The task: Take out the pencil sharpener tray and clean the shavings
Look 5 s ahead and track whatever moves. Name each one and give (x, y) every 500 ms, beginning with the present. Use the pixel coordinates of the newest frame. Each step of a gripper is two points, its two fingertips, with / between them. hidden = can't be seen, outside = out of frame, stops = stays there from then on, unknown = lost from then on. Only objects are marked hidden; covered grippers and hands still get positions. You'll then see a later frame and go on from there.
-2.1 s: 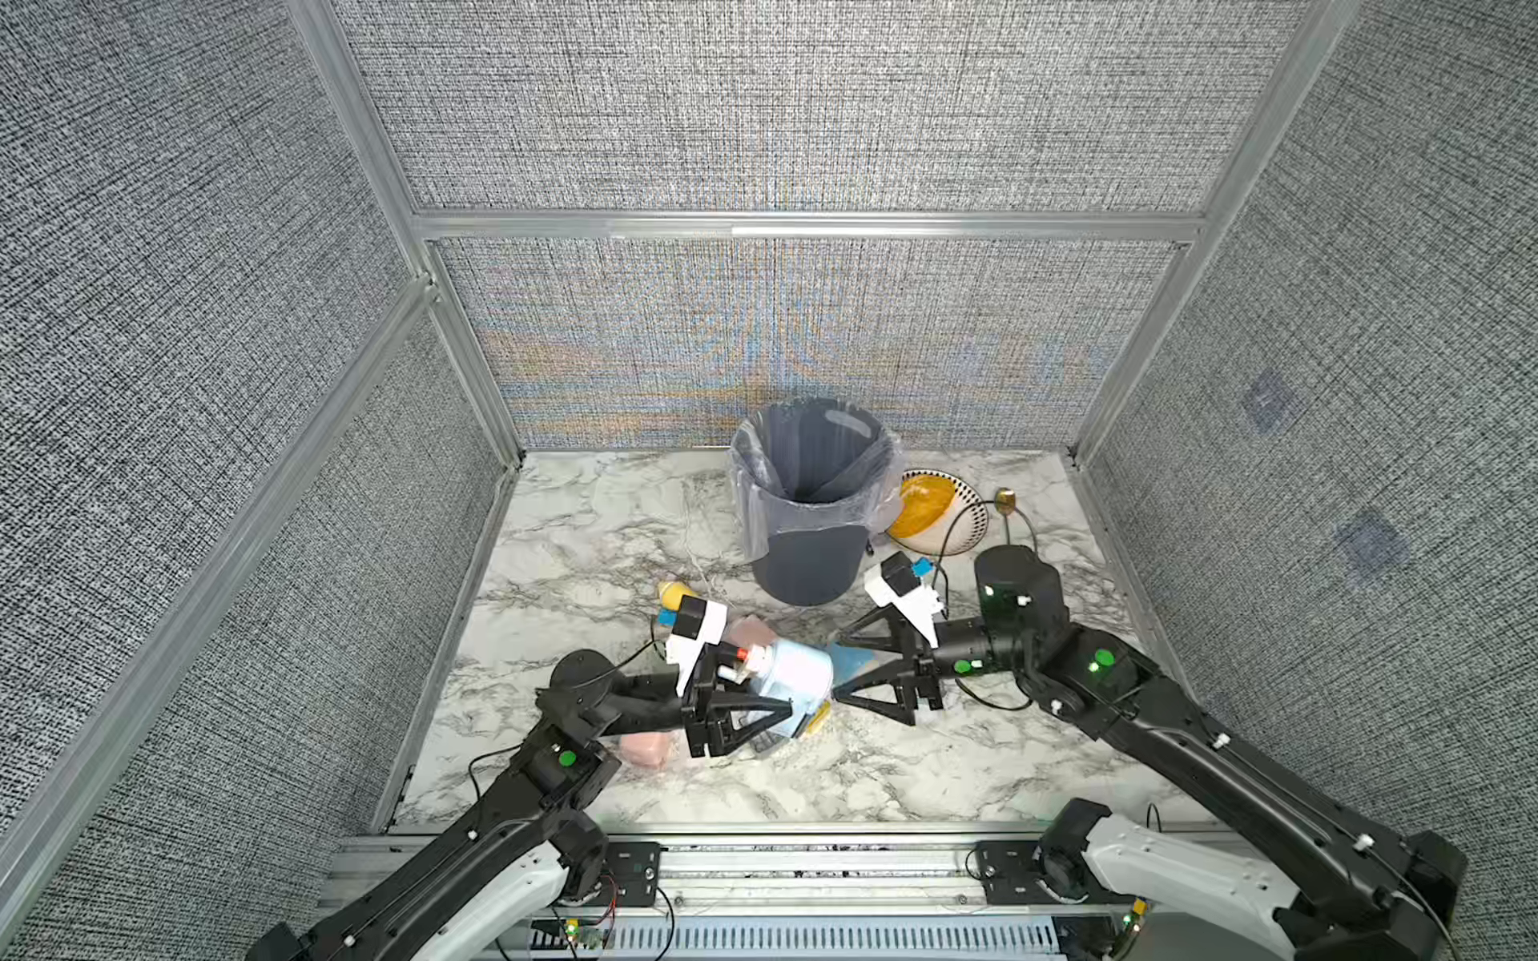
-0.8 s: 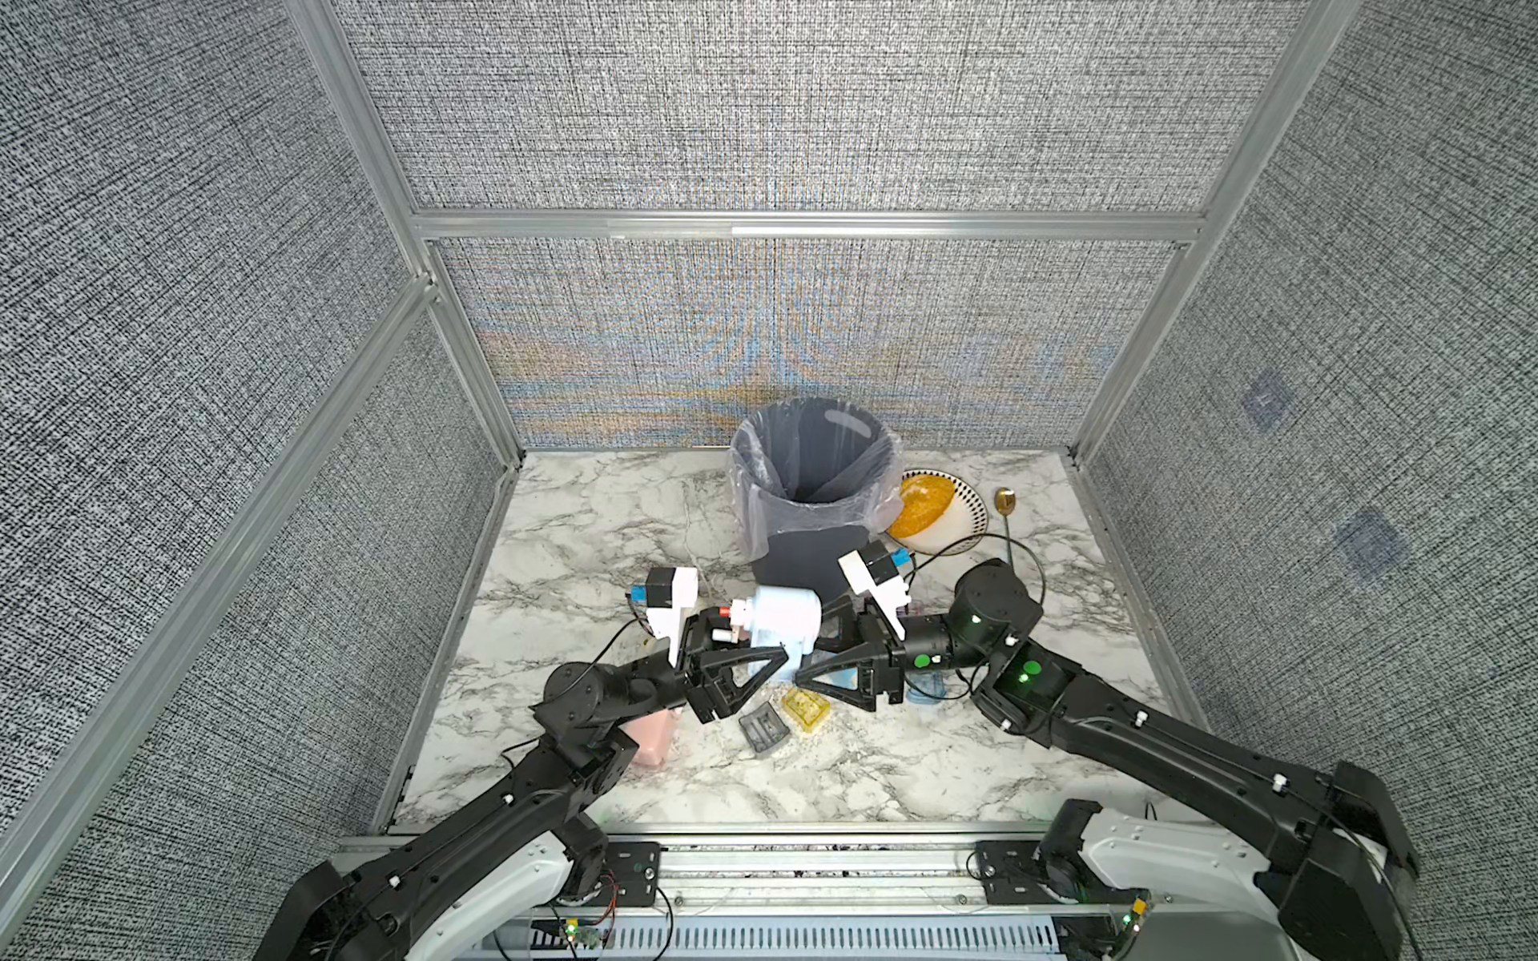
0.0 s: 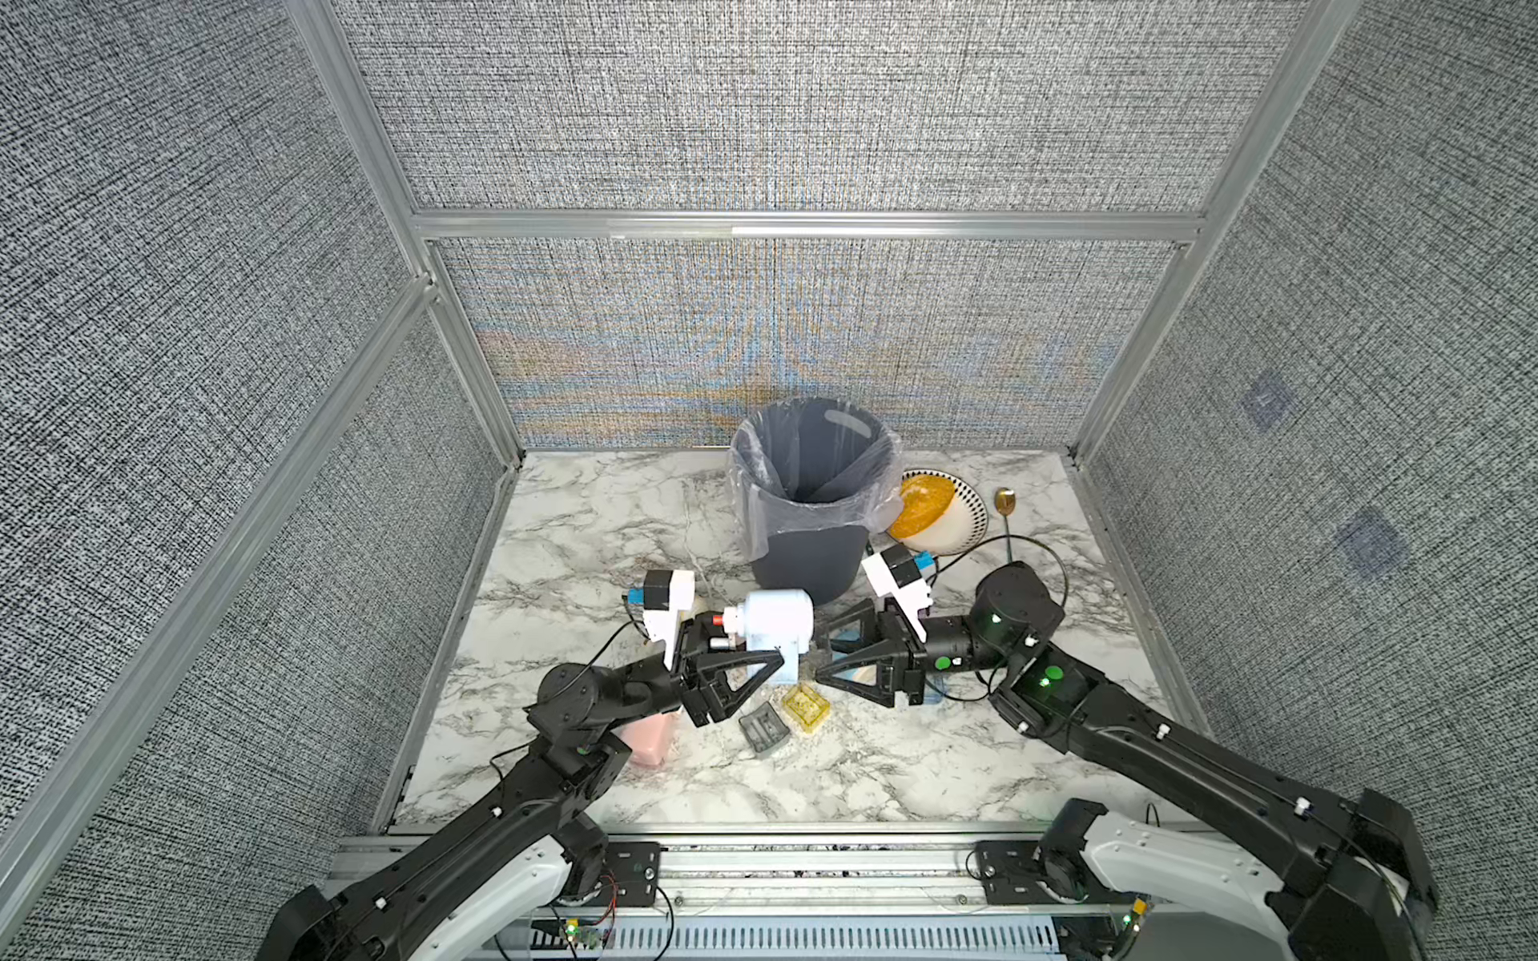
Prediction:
pale blue pencil sharpener: (771, 629) (742, 629) (740, 622) (765, 570) (764, 560) (755, 566) (751, 569) (750, 571) (747, 572) stops
clear gray shavings tray: (803, 661) (821, 637) (834, 603) (828, 514) (824, 469) (822, 457) (819, 441) (817, 444) (815, 433) (810, 448) (796, 434)
left gripper: (781, 656)/(762, 625) (754, 663)/(735, 626) (752, 658)/(733, 622) (779, 603)/(758, 576) (778, 591)/(757, 567) (769, 597)/(747, 573) (766, 599)/(744, 575) (764, 600)/(743, 576) stops
right gripper: (815, 675)/(819, 637) (837, 657)/(845, 621) (846, 629)/(856, 593) (835, 529)/(846, 507) (828, 485)/(838, 463) (825, 476)/(831, 443) (819, 462)/(828, 425) (817, 468)/(831, 425) (817, 457)/(825, 414) (808, 472)/(824, 431) (799, 462)/(815, 414)

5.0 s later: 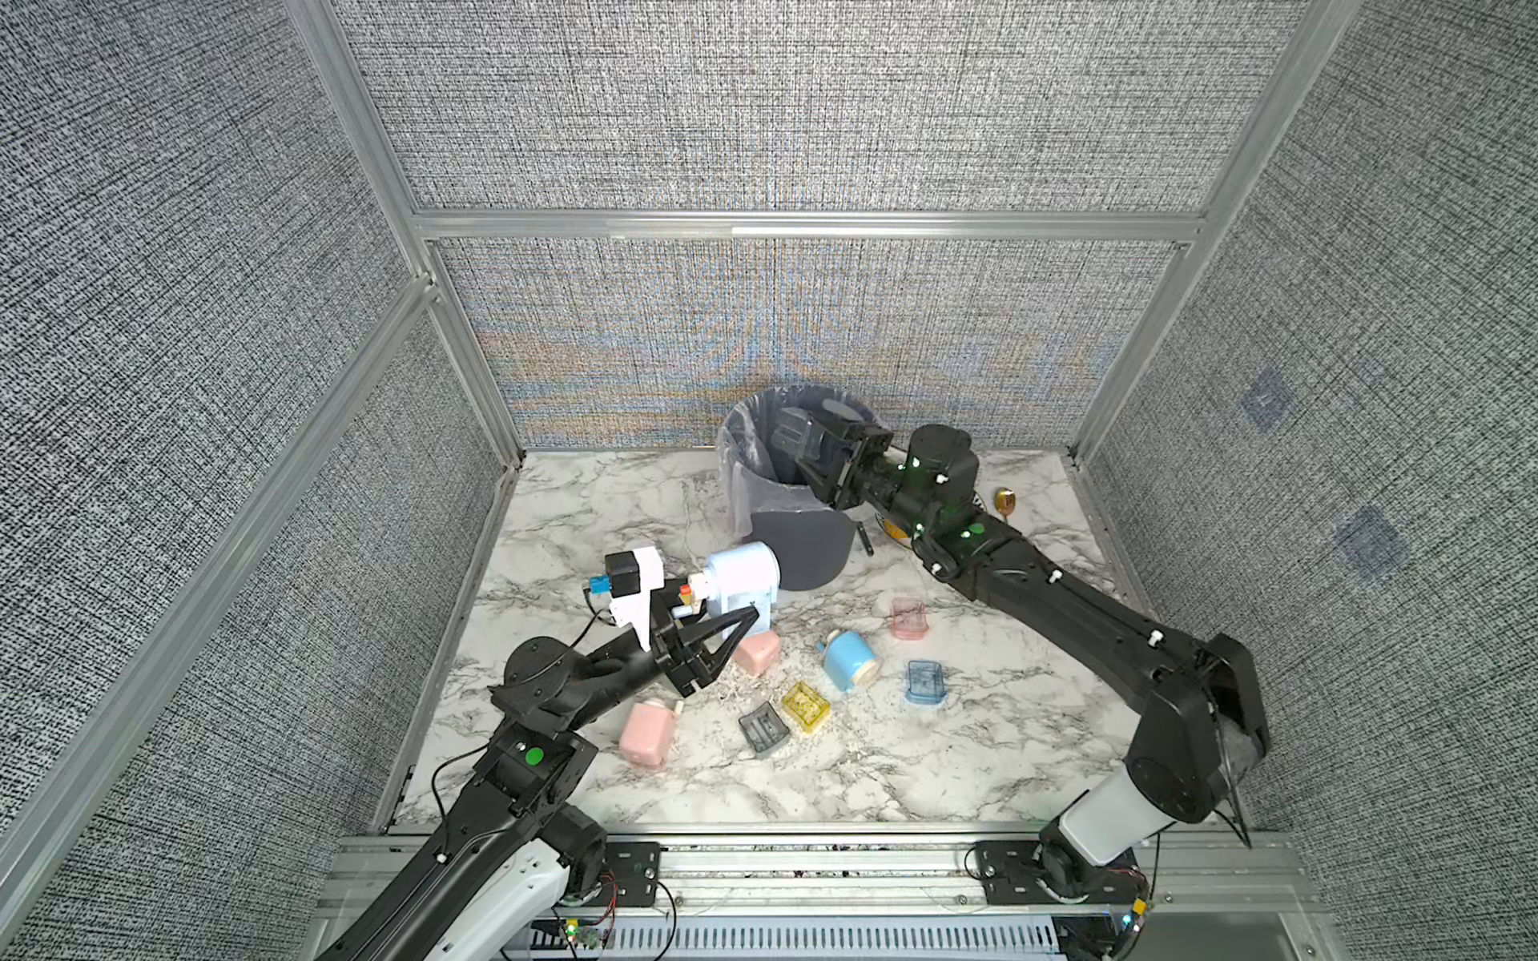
pale blue pencil sharpener: (740, 581) (738, 589) (738, 592) (740, 605) (742, 621) (741, 622) (743, 622) (746, 619) (754, 619) (768, 629) (794, 640)
clear gray shavings tray: (795, 432) (788, 452) (794, 413) (804, 457) (820, 572) (823, 616) (826, 604) (846, 609) (866, 622) stops
left gripper: (757, 610)/(735, 586) (755, 615)/(733, 593) (755, 619)/(733, 597) (757, 630)/(734, 609) (758, 641)/(734, 622) (758, 641)/(734, 622) (760, 641)/(736, 622) (763, 637)/(739, 619) (768, 638)/(747, 619) (781, 647)/(760, 625) (798, 665)/(784, 629)
right gripper: (798, 461)/(815, 413) (791, 478)/(805, 437) (801, 441)/(810, 395) (810, 478)/(821, 443) (813, 582)/(843, 566) (808, 623)/(838, 609) (813, 611)/(840, 596) (831, 615)/(860, 601) (849, 614)/(880, 602) (839, 595)/(870, 577) (815, 651)/(821, 608)

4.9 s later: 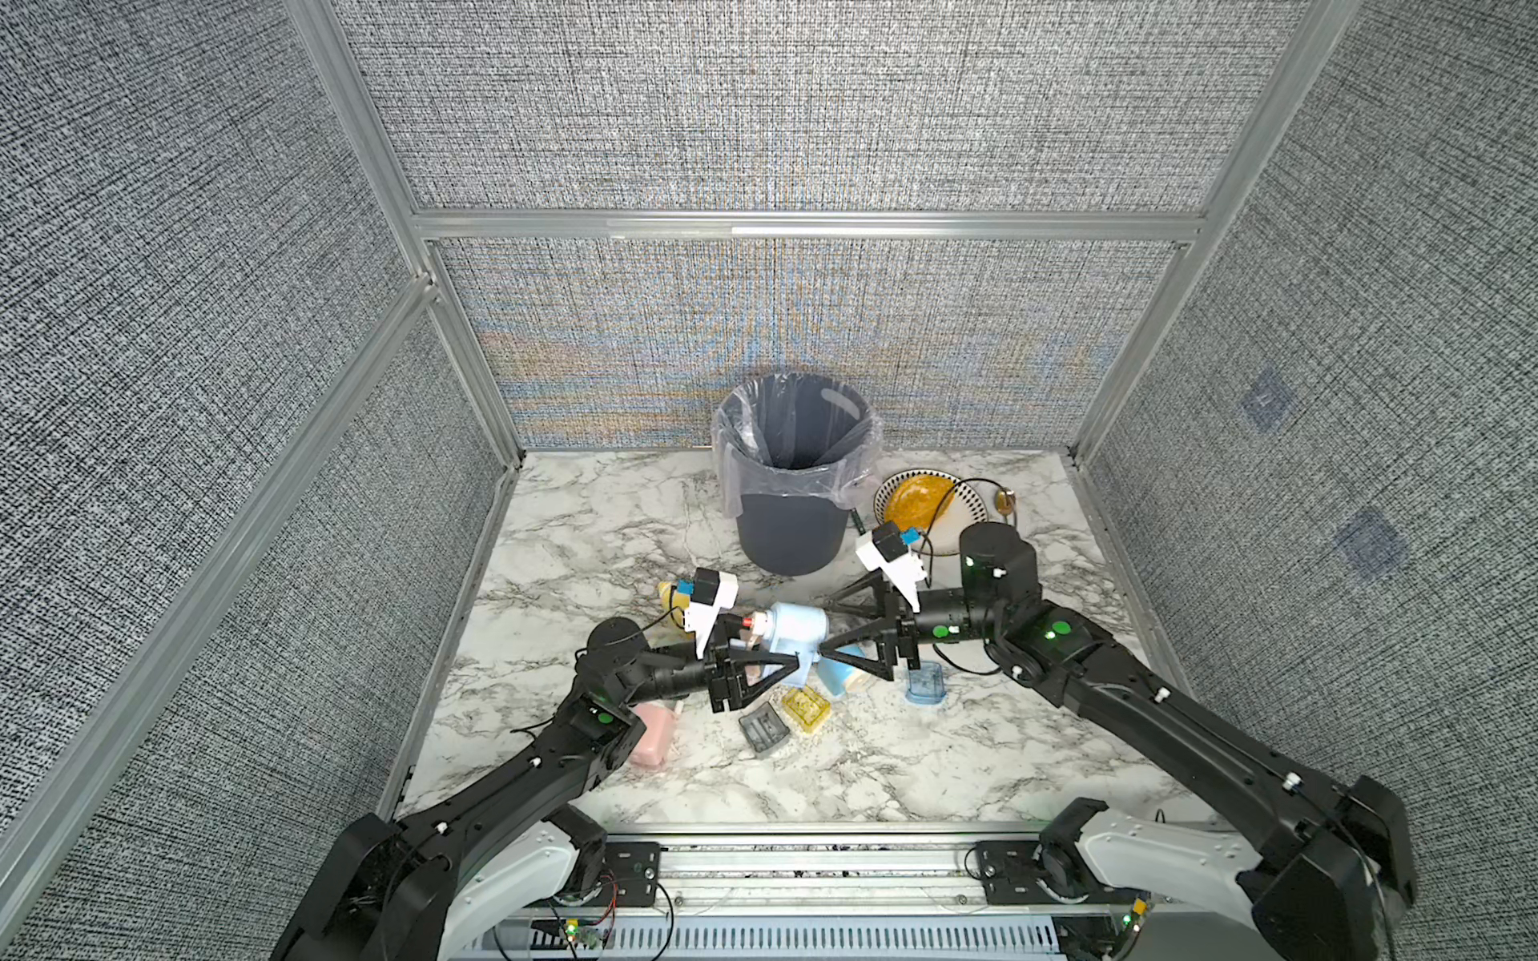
pale blue pencil sharpener: (793, 637) (798, 653) (793, 658) (803, 603) (798, 591) stops
pink pencil sharpener: (646, 733) (646, 733) (646, 733) (646, 733) (646, 733) (648, 733) (659, 735) (671, 735) (675, 735) stops
left gripper: (798, 661)/(783, 627) (798, 680)/(788, 639) (793, 680)/(779, 629) (711, 641)/(661, 637) (680, 700)/(645, 680) (678, 727)/(639, 714) (692, 724)/(647, 716) (687, 718)/(650, 699) (660, 699)/(636, 666) (641, 663)/(614, 630) (642, 665)/(615, 629)
right gripper: (819, 649)/(824, 605) (798, 658)/(807, 617) (791, 665)/(803, 622) (798, 608)/(822, 584) (788, 601)/(813, 579) (777, 601)/(807, 577) (778, 601)/(815, 579) (757, 652)/(800, 631) (705, 714)/(752, 696) (648, 741)/(698, 724) (666, 735)/(707, 718)

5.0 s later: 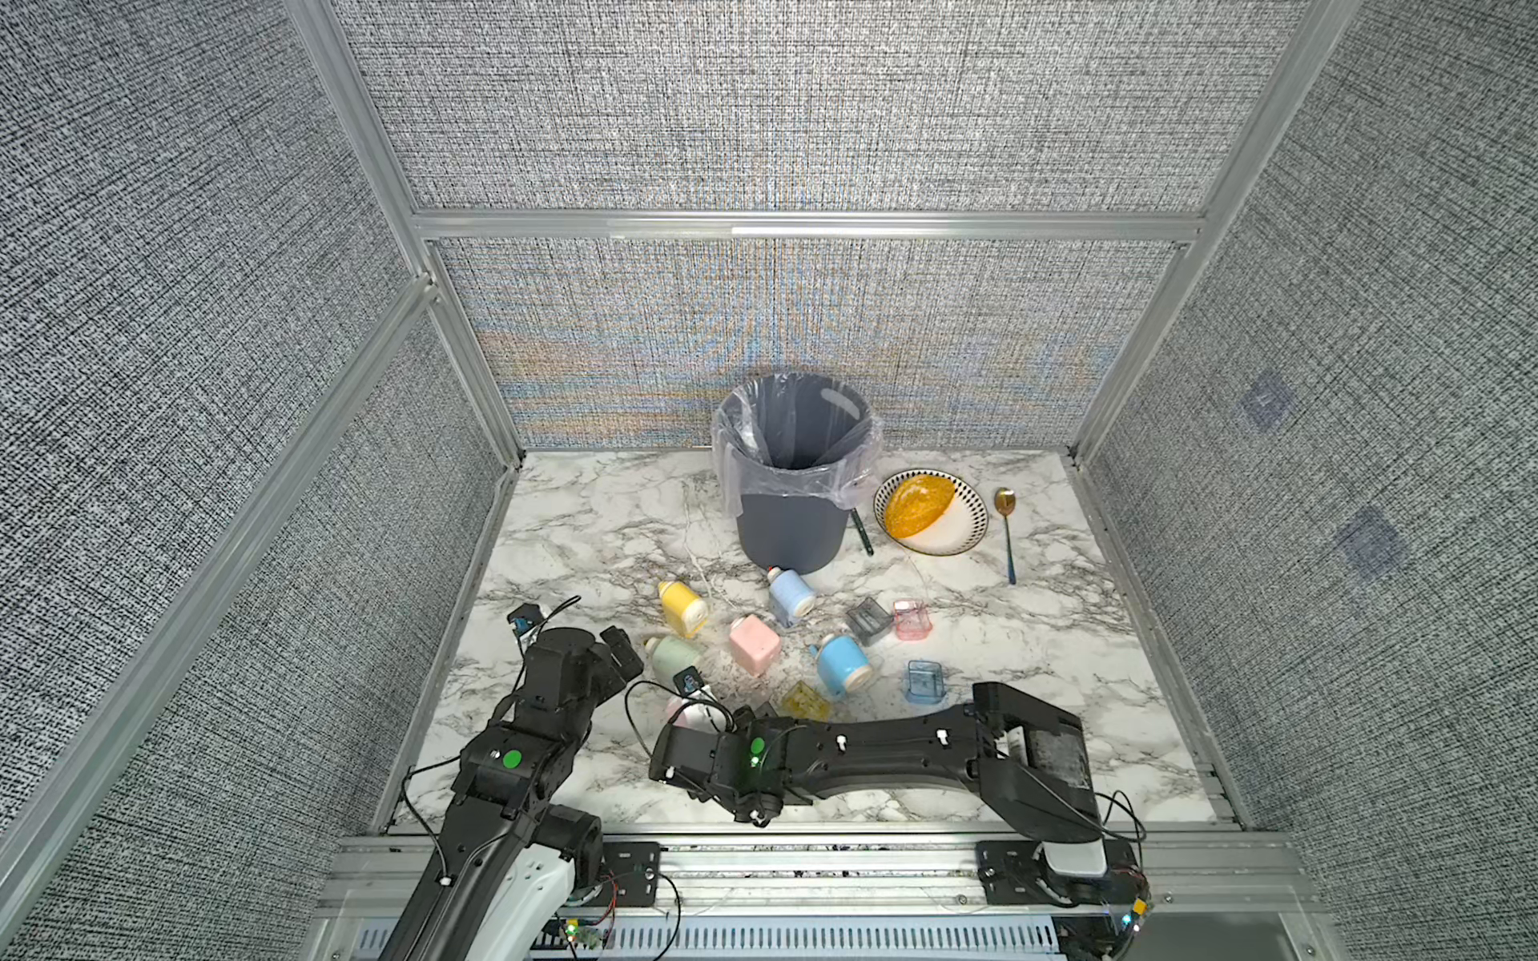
pink pencil sharpener: (685, 728) (686, 719) (700, 702) (762, 656) (819, 620) (819, 641) (812, 665) (810, 667) (806, 634) (793, 619) (788, 619)
left gripper: (642, 665)/(615, 629) (646, 664)/(619, 628) (659, 659)/(632, 626) (711, 637)/(680, 620) (769, 629)/(750, 615) (805, 678)/(788, 625) (803, 702)/(795, 646) (803, 700)/(794, 648) (803, 662)/(790, 624) (790, 649)/(778, 612) (786, 650)/(774, 612)
right gripper: (666, 735)/(707, 718) (672, 731)/(709, 712) (691, 719)/(725, 696) (760, 676)/(791, 647) (824, 641)/(848, 608) (829, 665)/(841, 625) (827, 690)/(839, 644) (823, 695)/(835, 642) (829, 698)/(834, 641) (823, 675)/(829, 617) (815, 664)/(823, 613)

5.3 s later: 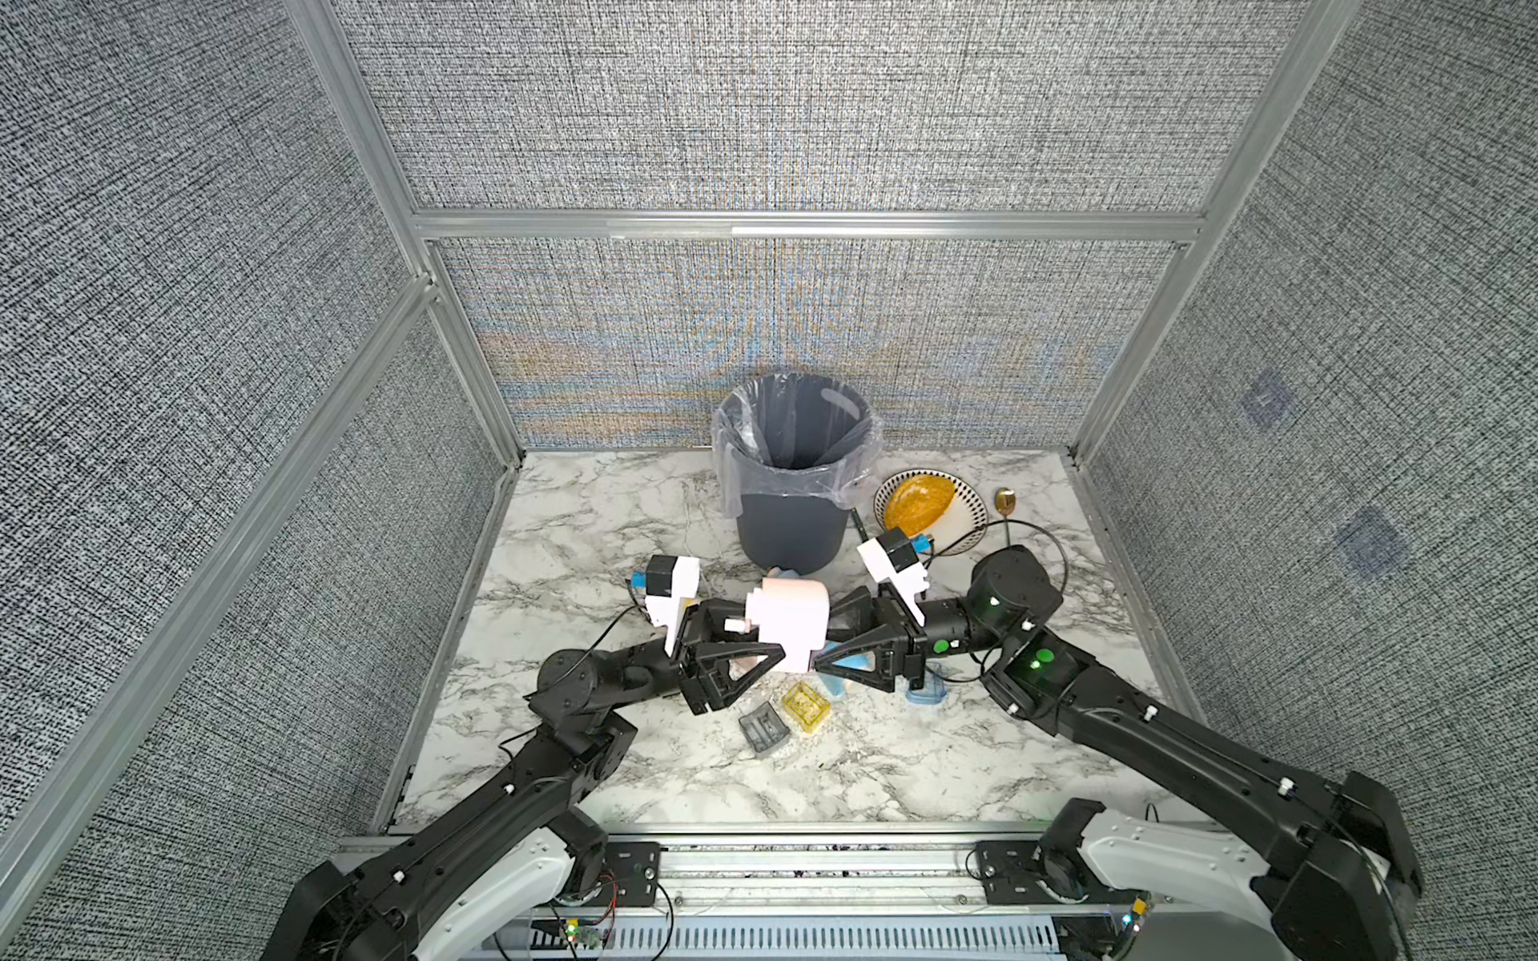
pink pencil sharpener: (788, 620) (787, 621) (783, 622) (771, 622) (750, 624) (730, 627) stops
clear pink shavings tray: hidden hidden hidden (818, 639) (835, 602) (833, 538) (807, 447) (784, 437) (789, 434) (785, 421) (782, 409)
left gripper: (786, 651)/(774, 613) (784, 653)/(772, 614) (782, 653)/(769, 616) (772, 655)/(757, 618) (753, 660)/(736, 623) (735, 662)/(718, 629) stops
right gripper: (812, 663)/(819, 617) (809, 663)/(818, 620) (812, 664)/(819, 623) (831, 658)/(835, 616) (849, 622)/(858, 583) (844, 554)/(856, 527) (816, 459)/(827, 443) (795, 459)/(791, 420) (795, 461)/(804, 420) (791, 451)/(806, 409) (790, 439)/(804, 398)

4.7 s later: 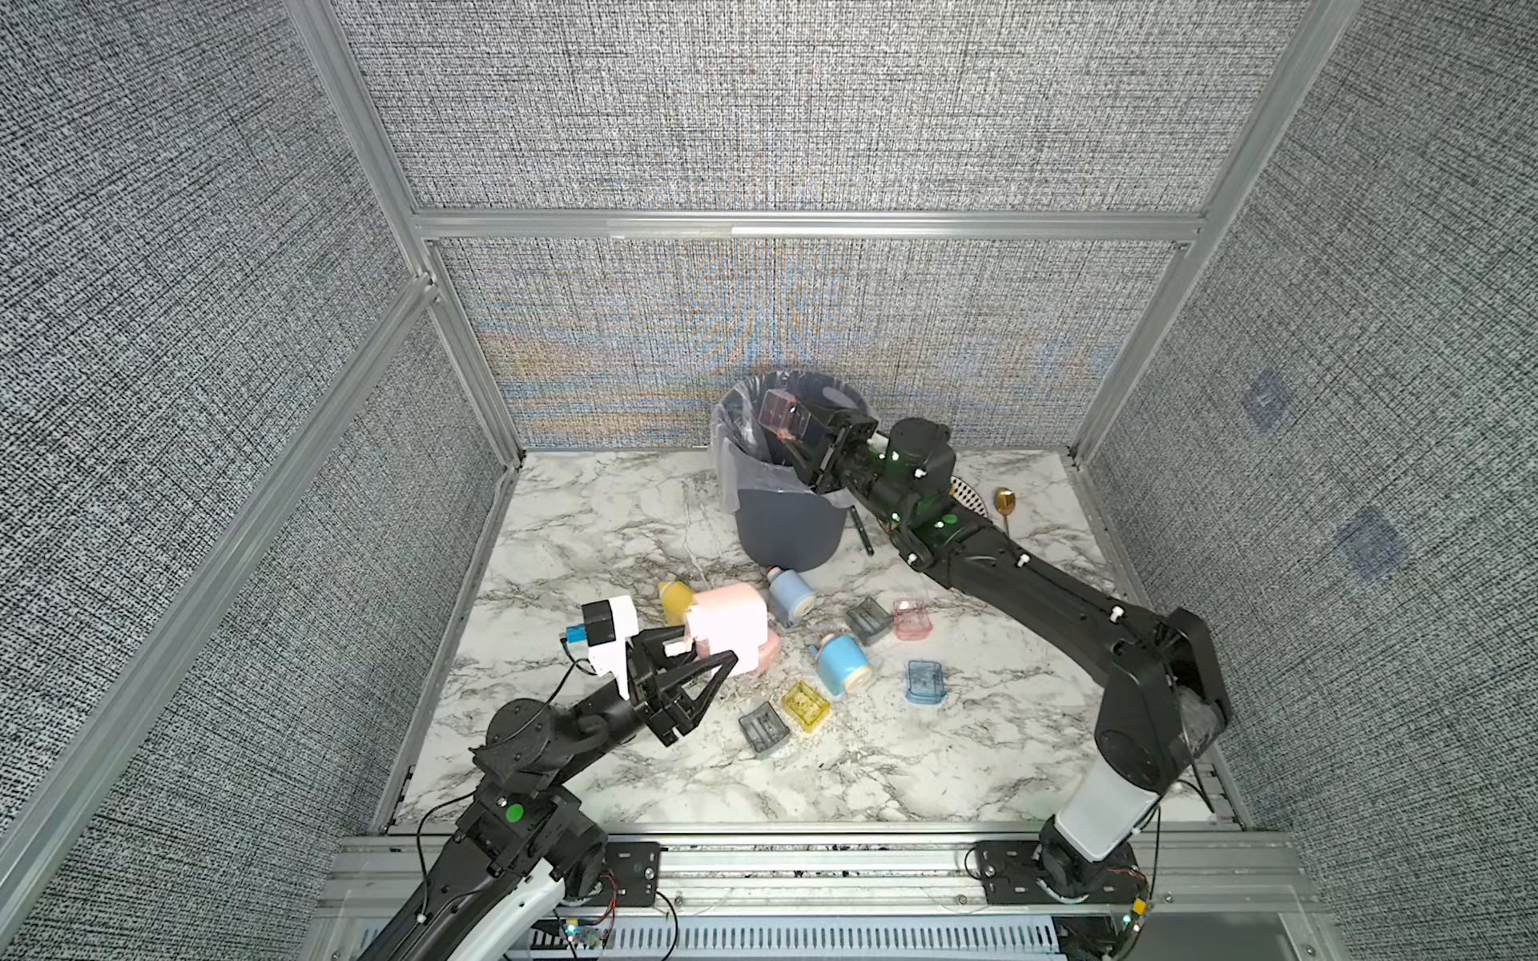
clear pink shavings tray: (781, 413) (783, 406) (783, 416) (778, 419) (781, 420) (793, 471) (809, 555) (822, 644) (858, 726) (851, 728) (846, 733)
right gripper: (788, 444)/(803, 401) (791, 435)/(805, 396) (789, 443)/(805, 405) (783, 447)/(800, 407) (786, 447)/(803, 408) (796, 497)/(816, 460) (809, 580)/(834, 546) (822, 668)/(848, 637) (853, 750)/(882, 723) (841, 742)/(870, 726) (836, 754)/(865, 730)

